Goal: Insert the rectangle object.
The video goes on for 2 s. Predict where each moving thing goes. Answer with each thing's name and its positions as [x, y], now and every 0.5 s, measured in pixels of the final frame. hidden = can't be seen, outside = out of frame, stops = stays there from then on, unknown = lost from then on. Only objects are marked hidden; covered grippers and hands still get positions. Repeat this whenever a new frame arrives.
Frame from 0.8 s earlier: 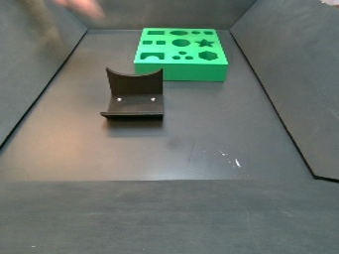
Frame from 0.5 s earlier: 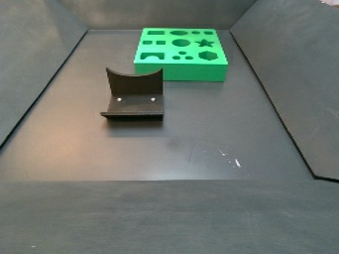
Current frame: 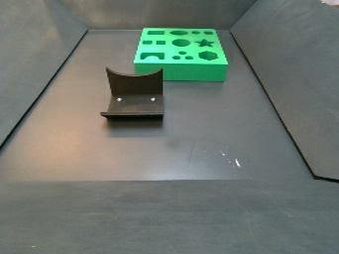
blue rectangular block: hidden [166, 5] [163, 9] [160, 13] [157, 17]

